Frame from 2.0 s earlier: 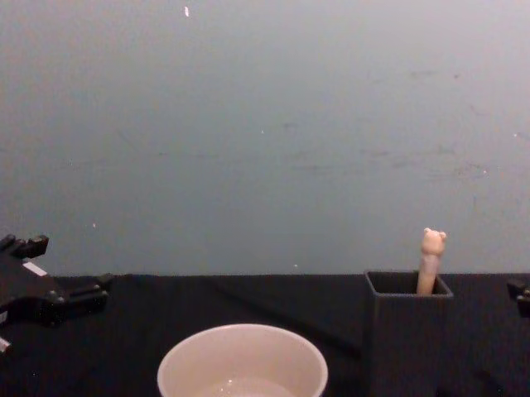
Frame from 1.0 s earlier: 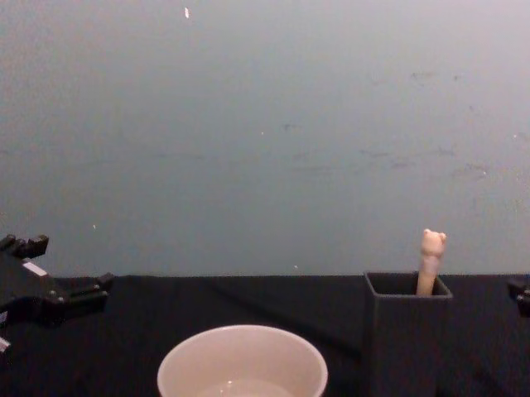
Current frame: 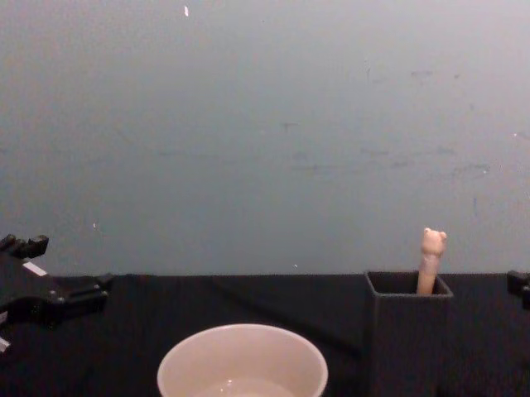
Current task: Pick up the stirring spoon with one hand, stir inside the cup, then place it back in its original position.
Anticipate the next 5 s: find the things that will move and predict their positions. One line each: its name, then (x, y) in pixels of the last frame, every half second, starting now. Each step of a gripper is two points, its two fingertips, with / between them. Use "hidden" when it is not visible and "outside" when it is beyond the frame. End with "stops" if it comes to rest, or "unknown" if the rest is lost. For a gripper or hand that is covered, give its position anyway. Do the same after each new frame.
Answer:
metal spoon with bear-shaped handle: (421, 318) (421, 318) (421, 318) (421, 318) (421, 318) (421, 318) (421, 318) (421, 317) (423, 314) (424, 302) (424, 259)
robot's right gripper: (516, 281)/outside (472, 281)/(520, 251) (428, 267)/(473, 243) (410, 258)/(454, 241) (403, 260)/(447, 246) (402, 260)/(446, 247) (402, 260)/(445, 247) (411, 256)/(436, 249) (422, 254)/(431, 252) (421, 252)/(430, 250) (432, 198)/(440, 196)

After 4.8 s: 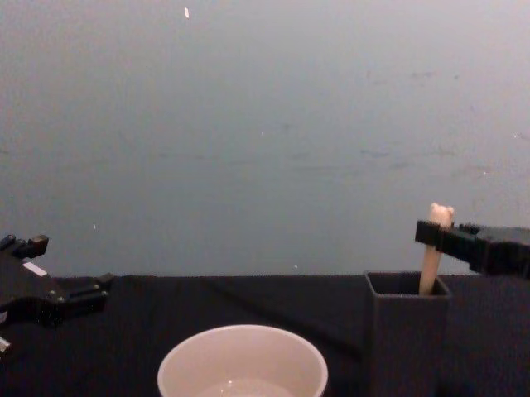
metal spoon with bear-shaped handle: (425, 294) (424, 206) (399, 157) (340, 176) (284, 241) (253, 309) (227, 337) (250, 323) (273, 308) (273, 336) (223, 342)
robot's right gripper: (426, 228)/(435, 227) (438, 134)/(447, 134) (423, 76)/(432, 78) (351, 103)/(360, 105) (282, 173)/(291, 169) (239, 248)/(248, 240) (201, 274)/(212, 266) (215, 250)/(225, 243) (255, 238)/(265, 232) (255, 270)/(265, 262) (204, 274)/(214, 266)

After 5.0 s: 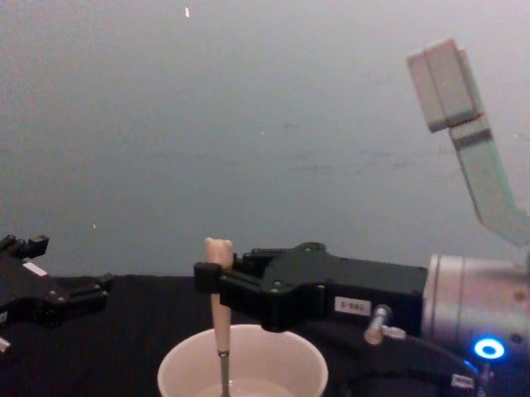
metal spoon with bear-shaped handle: (223, 342) (235, 315) (269, 319) (250, 338) (231, 356) (254, 328) (271, 301) (287, 268) (328, 211) (377, 176) (422, 184)
robot's right gripper: (204, 274)/(214, 266) (219, 252)/(229, 246) (253, 256)/(263, 250) (245, 292)/(255, 284) (206, 293)/(217, 285) (225, 256)/(236, 250) (254, 249)/(265, 243) (272, 196)/(283, 194) (320, 135)/(330, 137) (387, 106)/(397, 109) (440, 105)/(449, 108)

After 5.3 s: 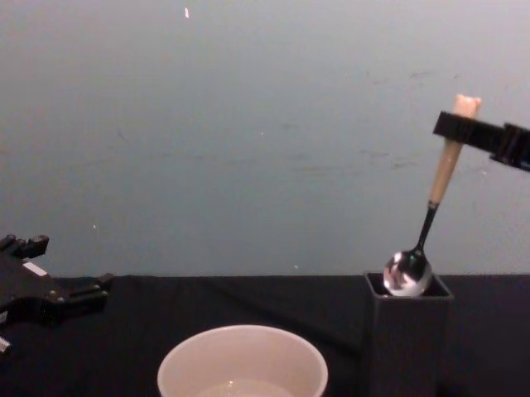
metal spoon with bear-shaped handle: (436, 198) (425, 249) (418, 293) (416, 309) (416, 312) (416, 314) (415, 318) stops
robot's right gripper: (444, 126)/(453, 129) (428, 180)/(437, 181) (415, 232)/(425, 232) (413, 248)/(423, 248) (414, 248)/(423, 247) (403, 246)/(428, 246) (394, 247)/(439, 246) (426, 174)/(483, 174) (489, 249)/outside (490, 287)/outside (489, 286)/outside

